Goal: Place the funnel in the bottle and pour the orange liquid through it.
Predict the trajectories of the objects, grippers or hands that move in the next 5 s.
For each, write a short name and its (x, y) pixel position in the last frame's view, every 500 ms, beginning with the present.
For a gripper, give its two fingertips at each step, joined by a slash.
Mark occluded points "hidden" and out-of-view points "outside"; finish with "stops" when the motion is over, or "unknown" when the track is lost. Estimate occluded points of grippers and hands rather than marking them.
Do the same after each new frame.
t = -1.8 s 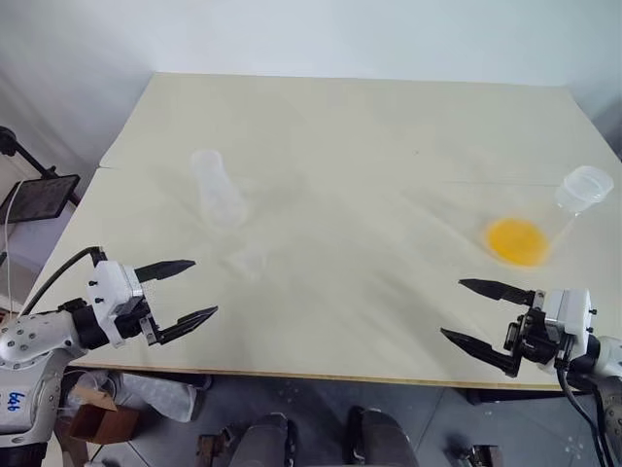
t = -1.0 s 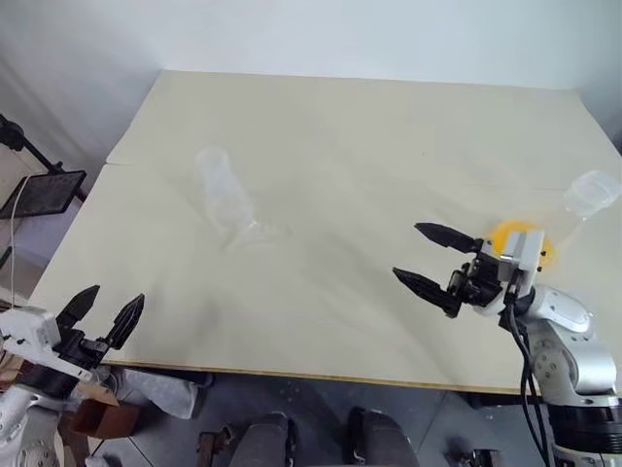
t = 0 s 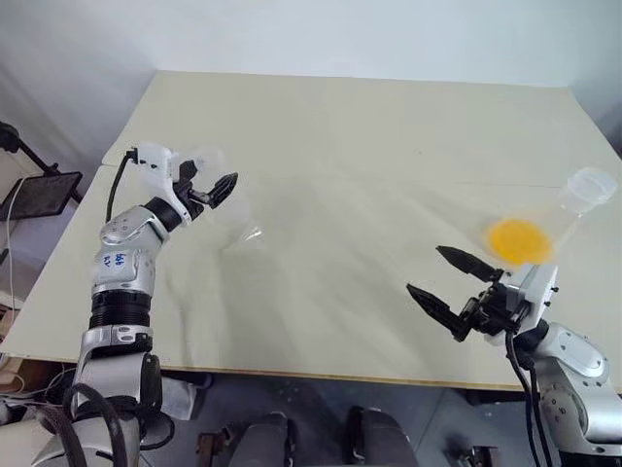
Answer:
small translucent plastic bottle: (219, 192) (279, 206) (340, 221) (377, 231) stops
clear funnel: (250, 233) (250, 233) (250, 233) (250, 233) (250, 233) (250, 233) (250, 233) (250, 233) (247, 244) (214, 256) (185, 267)
left gripper: (195, 161)/(237, 173) (269, 175)/(298, 193) (343, 189)/(358, 213) (366, 197)/(376, 225) (250, 184)/(276, 212) (154, 241)/(193, 261) (157, 246)/(198, 259) (214, 217)/(251, 230) (236, 222)/(270, 236) (211, 232)/(246, 248) (174, 253)/(210, 272)
right gripper: (435, 247)/(406, 284) (460, 258)/(424, 292) (485, 268)/(441, 300) (490, 270)/(445, 303) (443, 255)/(410, 298) (404, 253)/(384, 302) (394, 255)/(378, 303) (397, 260)/(379, 305) (395, 261)/(375, 306) stops

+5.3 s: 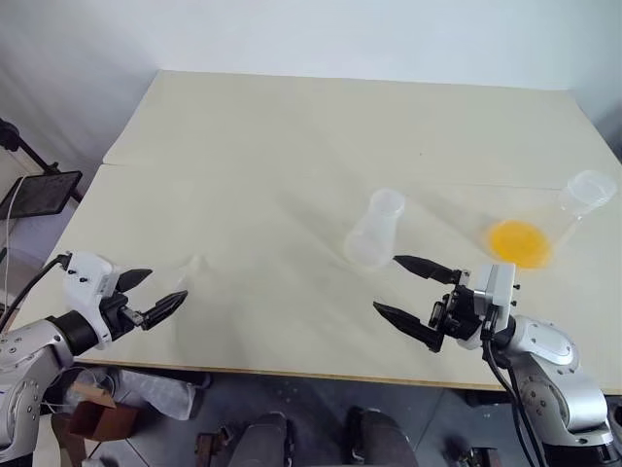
clear funnel: (173, 272) (163, 270) (163, 267) (163, 265) (163, 269) (183, 257) (282, 201) (381, 145) (379, 173) (377, 169) (389, 187)
left gripper: (153, 270)/(188, 291) (153, 262)/(188, 278) (145, 263)/(179, 282) (124, 269)/(160, 289) (154, 262)/(182, 278) (189, 256)/(200, 265) (281, 204)/(289, 213) (374, 153)/(378, 161) (373, 174)/(376, 183) (370, 173)/(370, 184) (365, 185)/(361, 207)
right gripper: (393, 257)/(373, 303) (394, 257)/(373, 302) (396, 258)/(374, 303) (390, 257)/(370, 300) (389, 256)/(367, 299) (399, 258)/(375, 299) (444, 262)/(411, 301) (489, 267)/(448, 303) (513, 271)/(462, 302) (504, 265)/(454, 295) (520, 265)/(467, 290)

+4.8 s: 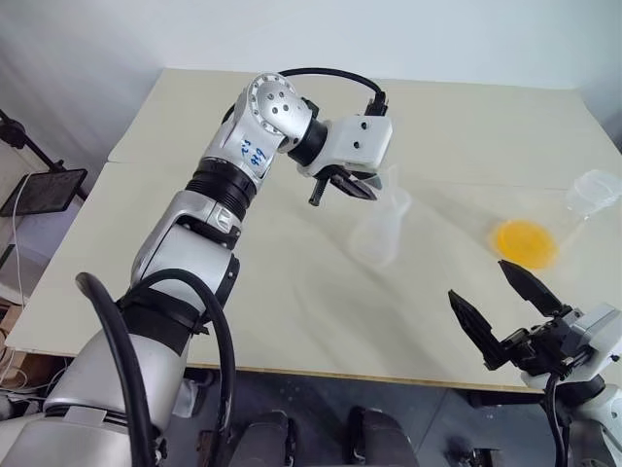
large clear plastic bottle: (548, 220) (548, 220) (548, 220) (548, 220) (548, 220) (547, 219) (536, 212) (508, 194) (480, 176) (469, 165) (463, 157)
left gripper: (382, 187)/(377, 199) (339, 183)/(337, 219) (260, 207)/(273, 246) (240, 232)/(259, 270) (244, 235)/(265, 275) (248, 231)/(270, 272) (251, 232)/(272, 273) (255, 231)/(275, 272) (258, 230)/(278, 272) stops
right gripper: (499, 260)/(449, 290) (553, 272)/(493, 291) (610, 299)/(576, 308) (620, 245)/(595, 247) (617, 200)/(571, 197) (597, 200)/(543, 190) (583, 188)/(538, 179) (526, 163)/(486, 177) (468, 139)/(435, 175) (439, 137)/(415, 180) (421, 141)/(405, 187)

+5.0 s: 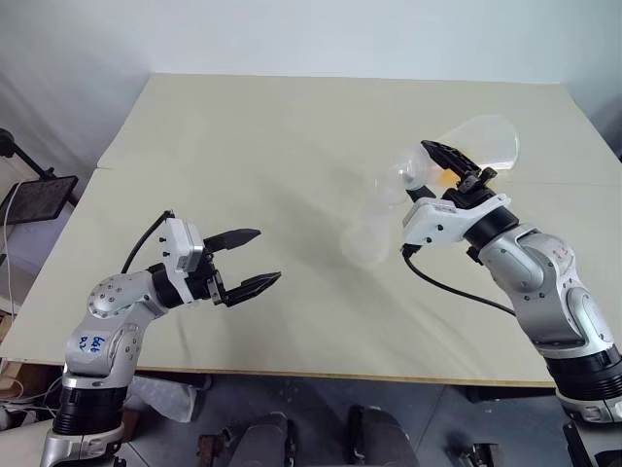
large clear plastic bottle: (463, 157) (464, 151) (462, 150) (471, 137) (474, 130) (478, 128) (481, 126) (484, 121) (486, 116) (489, 111) (488, 109)
left gripper: (261, 232)/(282, 273) (261, 226)/(283, 267) (259, 216)/(282, 258) (263, 219)/(286, 261) (266, 220)/(288, 263) (266, 223)/(287, 266) stops
right gripper: (421, 141)/(405, 187) (418, 139)/(404, 186) (415, 141)/(403, 188) (415, 140)/(408, 187) (414, 141)/(410, 187) (416, 140)/(413, 186) (418, 140)/(415, 184) (419, 136)/(417, 181) (420, 132)/(418, 177) (422, 127)/(419, 173) (420, 128)/(419, 172)

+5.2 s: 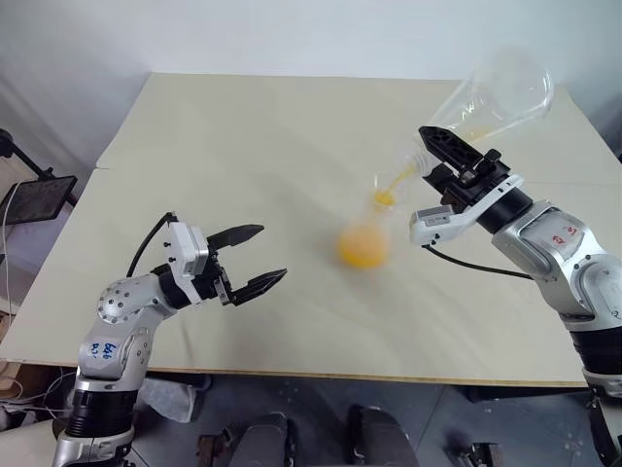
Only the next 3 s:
large clear plastic bottle: (487, 109) (488, 109) (490, 111) (509, 138) (549, 210) stops
left gripper: (264, 227)/(288, 270) (264, 227)/(288, 270) (264, 227)/(287, 269) (263, 226)/(285, 268) (268, 225)/(288, 267) (260, 231)/(279, 274) (245, 243)/(261, 285)
right gripper: (419, 128)/(418, 172) (418, 128)/(418, 172) (430, 120)/(422, 165) (501, 104)/(464, 142) (598, 178)/(557, 178) (598, 201)/(554, 213) (568, 247)/(532, 281)

